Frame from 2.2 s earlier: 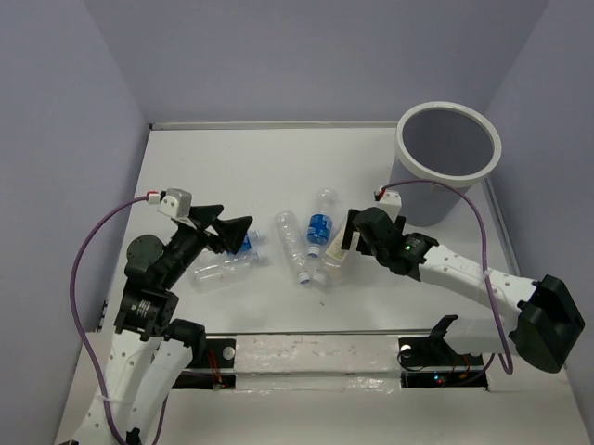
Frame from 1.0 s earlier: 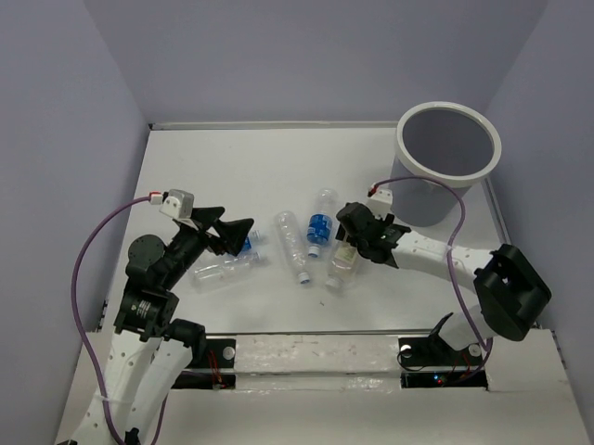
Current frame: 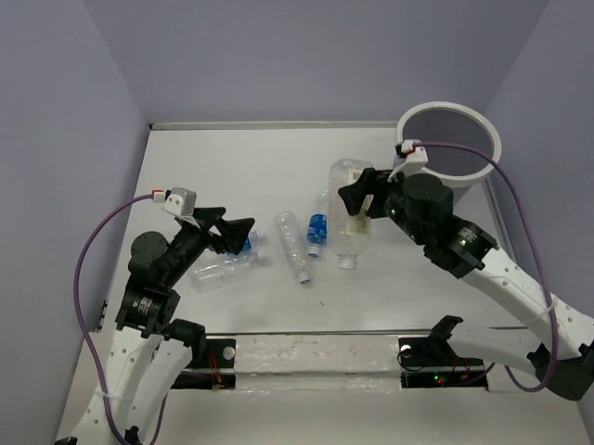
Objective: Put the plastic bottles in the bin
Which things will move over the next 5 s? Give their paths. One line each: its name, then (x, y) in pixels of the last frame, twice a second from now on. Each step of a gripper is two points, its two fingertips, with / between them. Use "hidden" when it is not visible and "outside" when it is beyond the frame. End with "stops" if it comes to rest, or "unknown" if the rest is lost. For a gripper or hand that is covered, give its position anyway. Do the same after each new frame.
clear bottle with cream label: (350, 210) (395, 133) (449, 115) (441, 149) (437, 162) stops
bottle with blue label: (320, 222) (320, 222) (320, 222) (320, 222) (320, 222) (321, 221) (322, 216) (309, 174) (288, 135) (285, 132) (300, 131)
clear unlabelled bottle: (293, 246) (293, 246) (293, 246) (293, 246) (293, 246) (293, 246) (294, 246) (295, 246) (296, 246) (300, 241) (356, 193)
robot's left gripper: (226, 208)/(253, 218) (234, 211)/(260, 219) (239, 211)/(264, 219) (264, 212)/(286, 217) (302, 196)/(331, 199) (314, 193)/(342, 198) (320, 196)/(335, 199) (317, 152)/(334, 154) (263, 91)/(283, 88) (273, 96)/(293, 94) (283, 89)/(301, 88)
robot's right gripper: (343, 187)/(370, 185) (403, 93)/(439, 97) (472, 68)/(508, 79) (459, 97)/(496, 108) (439, 105)/(476, 115) (387, 180)/(412, 180) (367, 224)/(387, 220) (341, 244)/(360, 239) (296, 228)/(318, 222) (277, 233)/(292, 228) (317, 181)/(331, 177)

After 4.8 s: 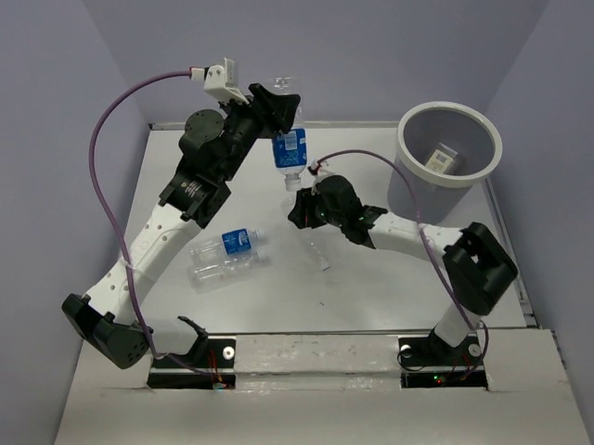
bottle with blue label: (289, 133) (318, 128) (367, 96) (406, 95) (432, 108) (437, 151) hidden hidden hidden hidden hidden
clear unlabelled bottle: (306, 235) (430, 132) (480, 133) hidden hidden hidden hidden hidden hidden hidden hidden
robot's left gripper: (278, 96)/(296, 95) (310, 89)/(328, 87) (357, 57)/(376, 55) (400, 60)/(418, 59) (415, 72)/(434, 71) (407, 86)/(437, 83) (370, 79)/(408, 83) (217, 174)/(244, 162) (157, 230)/(177, 214) (157, 241)/(177, 227) (162, 239)/(183, 225)
robot's right gripper: (290, 216)/(303, 212) (428, 100)/(448, 104) (482, 93)/(513, 107) (474, 99)/(507, 111) (452, 136)/(480, 140) (440, 147)/(465, 147) (434, 154)/(458, 149) (328, 200)/(339, 189) (230, 229)/(244, 206) (208, 231)/(216, 205) (209, 251)/(215, 225)

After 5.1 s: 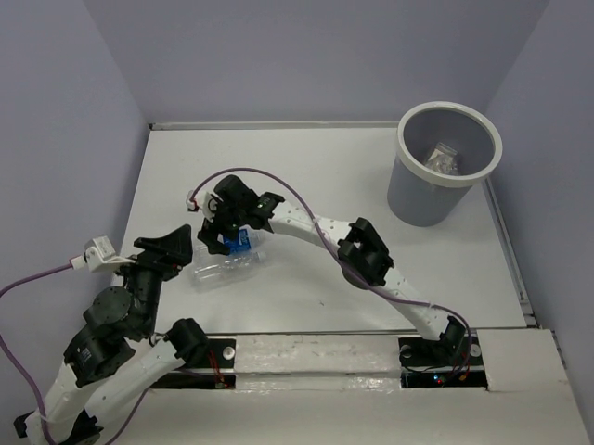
bottle with blue label: (226, 245) (243, 225) (291, 151) (446, 84) (460, 114) (457, 131) (449, 144) stops
clear unlabelled bottle: (228, 269) (228, 269) (228, 269) (228, 269) (228, 269) (228, 269) (228, 269) (228, 269) (228, 268) (232, 250) (290, 162)
robot's left gripper: (165, 239)/(187, 224) (175, 256)/(193, 238) (214, 270)/(242, 256) (226, 256)/(256, 247) (230, 233)/(262, 229) (226, 227)/(259, 224) (212, 222)/(244, 217) (150, 218)/(176, 205) (144, 224)/(170, 209) (143, 223)/(169, 208) (151, 220)/(178, 207)
robot's right gripper: (210, 252)/(216, 227) (221, 240)/(227, 222) (270, 147)/(286, 130) (464, 61)/(492, 65) (463, 80)/(487, 87) (464, 99)/(496, 106) (391, 107)/(416, 99) (244, 235)/(253, 211) (210, 269)/(213, 241) (202, 273)/(204, 260) (300, 122)/(317, 112)

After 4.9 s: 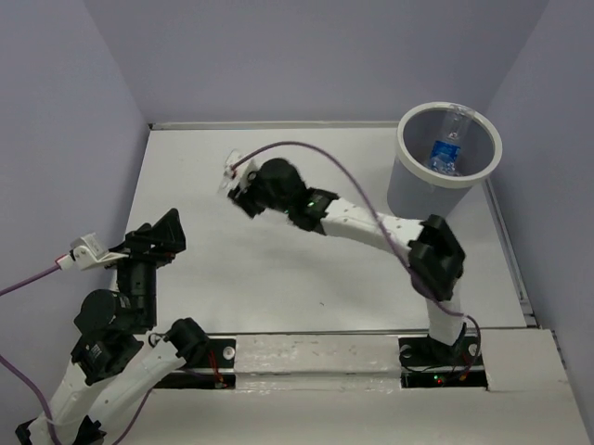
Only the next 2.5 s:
clear unlabelled bottle: (249, 184) (455, 74) (436, 115) (418, 155) (414, 160) (414, 160)
robot's left gripper: (147, 222)/(174, 208) (160, 215)/(189, 204) (163, 212)/(193, 201) (163, 207)/(193, 196) (179, 201)/(210, 193) (211, 211)/(237, 212)
robot's right gripper: (237, 195)/(247, 180) (449, 45)/(473, 50) (431, 92)/(449, 96) (439, 86)/(472, 97) (426, 119)/(453, 120) (384, 240)/(393, 222)

